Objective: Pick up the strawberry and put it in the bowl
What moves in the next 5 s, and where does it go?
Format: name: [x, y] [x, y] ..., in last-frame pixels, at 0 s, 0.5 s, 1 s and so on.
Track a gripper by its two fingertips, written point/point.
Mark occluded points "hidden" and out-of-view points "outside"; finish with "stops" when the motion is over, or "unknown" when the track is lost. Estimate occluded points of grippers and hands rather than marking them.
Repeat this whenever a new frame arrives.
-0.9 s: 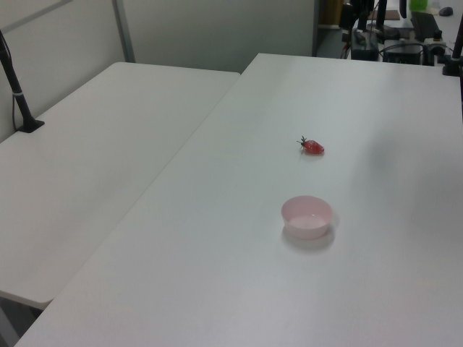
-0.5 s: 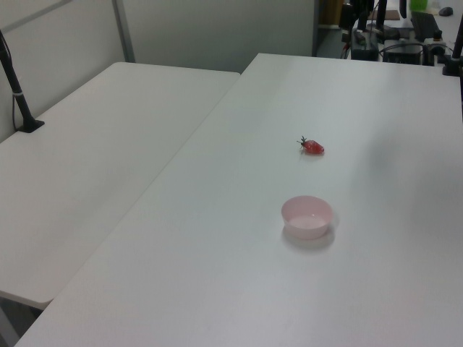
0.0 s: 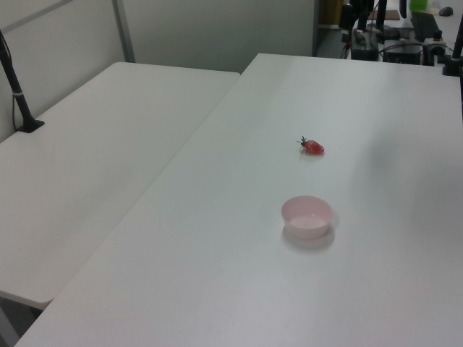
red strawberry: [312, 147] [312, 147] [312, 147] [312, 147] [312, 147] [312, 147] [312, 147] [312, 146] [315, 111] [318, 86] [311, 133]
gripper: [361, 31]/[346, 43] [361, 31]/[346, 43] [355, 37]/[344, 49] [334, 75]/[325, 90] [319, 108]/[311, 124] [314, 128]/[308, 143] [314, 140]/[309, 154] [313, 145]/[310, 153] [314, 108]/[311, 116] [314, 81]/[311, 89] [303, 136]/[302, 146]

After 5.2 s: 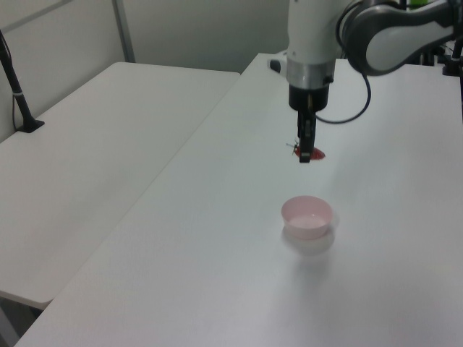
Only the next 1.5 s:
red strawberry: [308, 153] [307, 207] [306, 225] [306, 225]
gripper: [305, 150]/[305, 161] [305, 204]/[305, 216] [304, 188]/[301, 214] [324, 89]/[315, 106]

